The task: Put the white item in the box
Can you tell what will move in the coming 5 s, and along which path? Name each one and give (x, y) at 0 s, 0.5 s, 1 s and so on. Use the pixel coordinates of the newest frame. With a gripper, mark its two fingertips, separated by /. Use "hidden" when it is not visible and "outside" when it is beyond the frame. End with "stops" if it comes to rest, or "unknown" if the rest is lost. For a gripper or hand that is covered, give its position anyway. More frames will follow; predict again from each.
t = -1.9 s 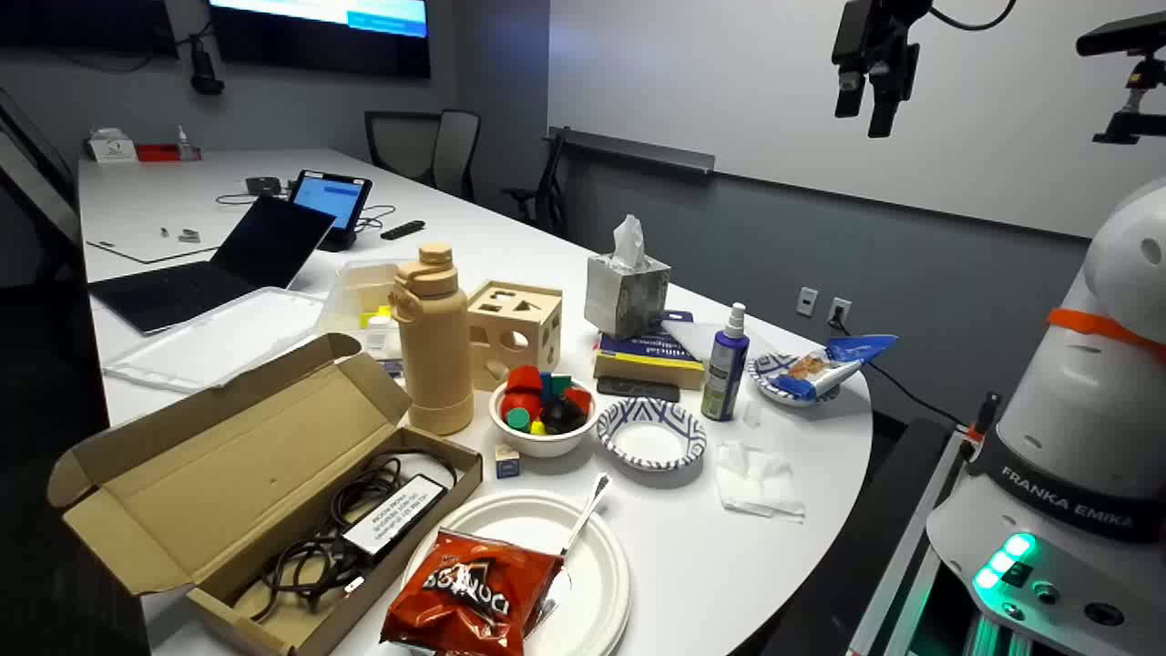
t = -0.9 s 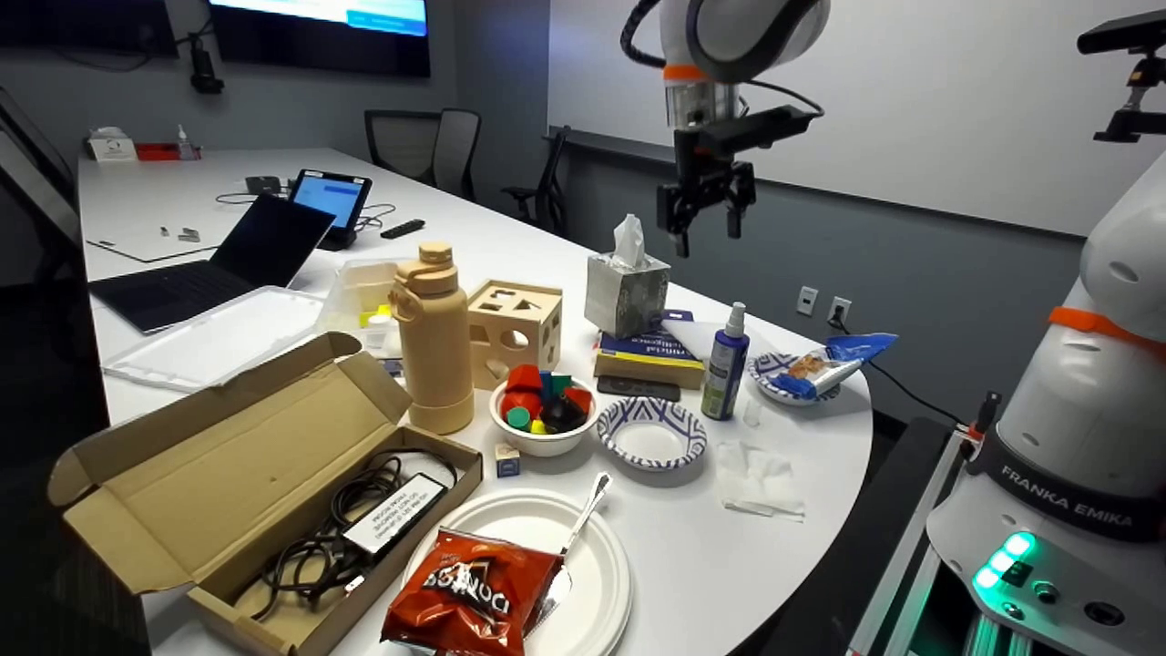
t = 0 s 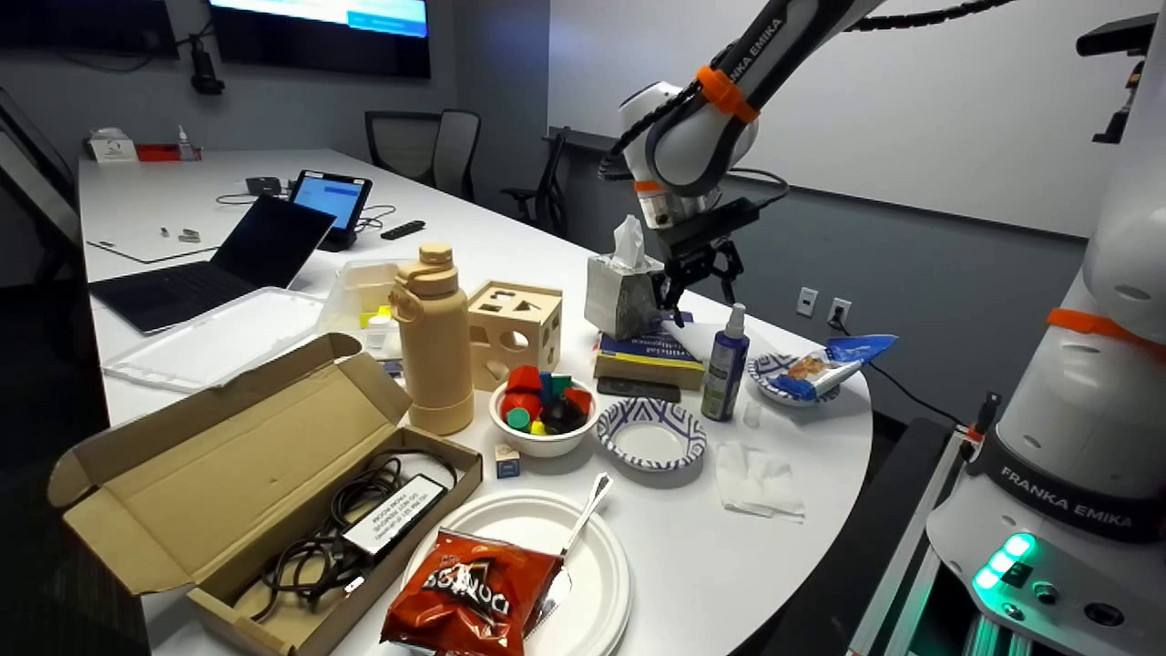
white foam sheet: (716, 343) (716, 343) (716, 343) (716, 342) (721, 341) (728, 319) (719, 247) (682, 163) (601, 200) (556, 318) (567, 335)
gripper: (729, 301)/(684, 324) (717, 308)/(673, 329) (715, 320)/(675, 341) (702, 334)/(685, 344) (694, 338)/(689, 341) (700, 297)/(695, 299) (706, 215)/(700, 218) (687, 97)/(680, 96) (622, 129)/(616, 125) (590, 249)/(585, 244) (622, 254)/(619, 247)

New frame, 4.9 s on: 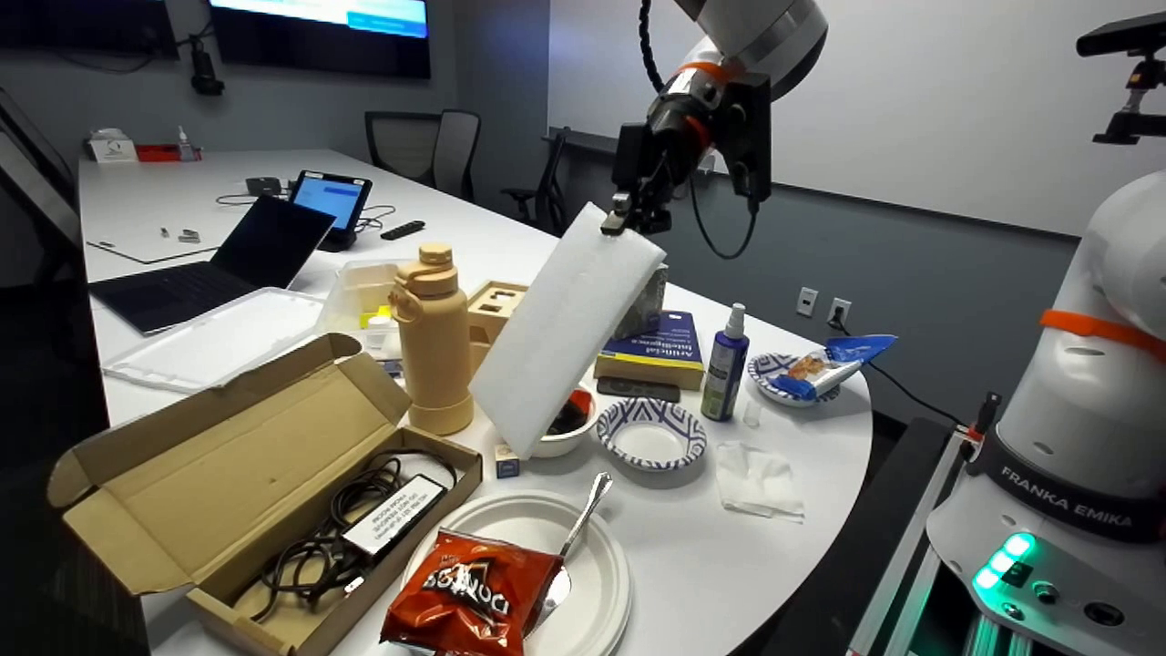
white foam sheet: (567, 330) (570, 367) (486, 405) (412, 436) (361, 494) (340, 503) (331, 505) (329, 519) (333, 533) (335, 543) (335, 543)
gripper: (616, 247)/(614, 239) (622, 276)/(620, 269) (566, 305)/(564, 297) (500, 333)/(499, 325) (451, 388)/(449, 380) (426, 406)/(424, 399) (422, 410)/(419, 404) (429, 422)/(407, 394) (441, 416)/(401, 396) (455, 410)/(406, 398) (474, 497)/(403, 487)

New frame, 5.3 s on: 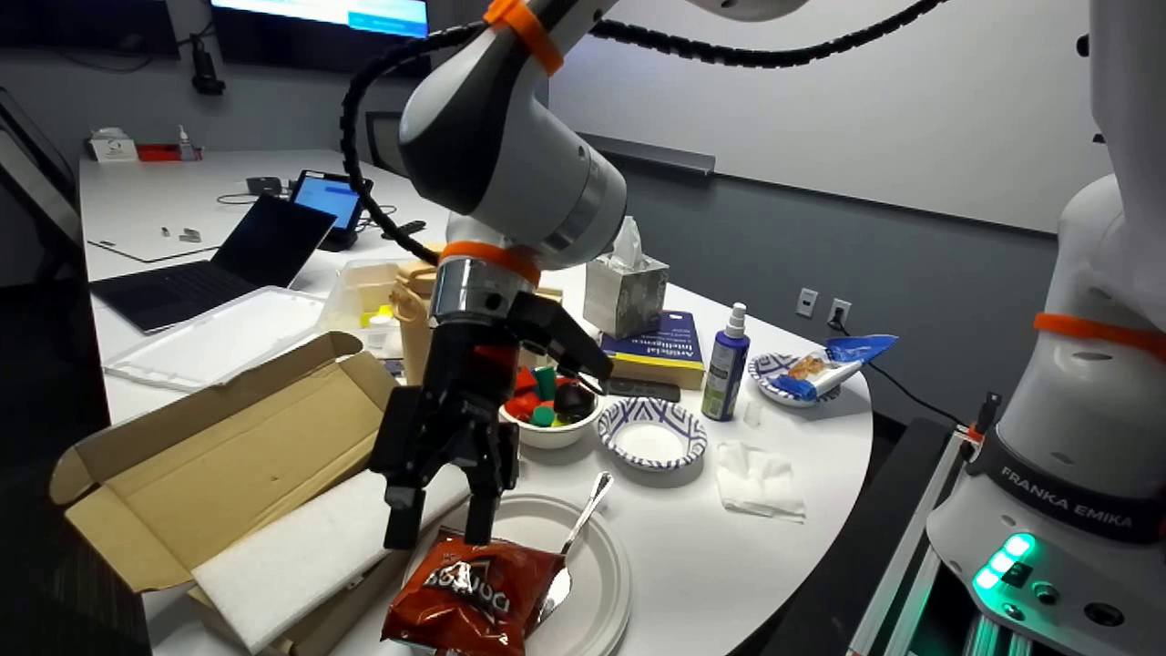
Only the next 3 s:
gripper: (478, 545)/(409, 550) (438, 561)/(375, 586) (418, 543)/(364, 583) (428, 523)/(379, 567) (434, 512)/(387, 558) (441, 497)/(398, 543) (403, 478)/(350, 527)

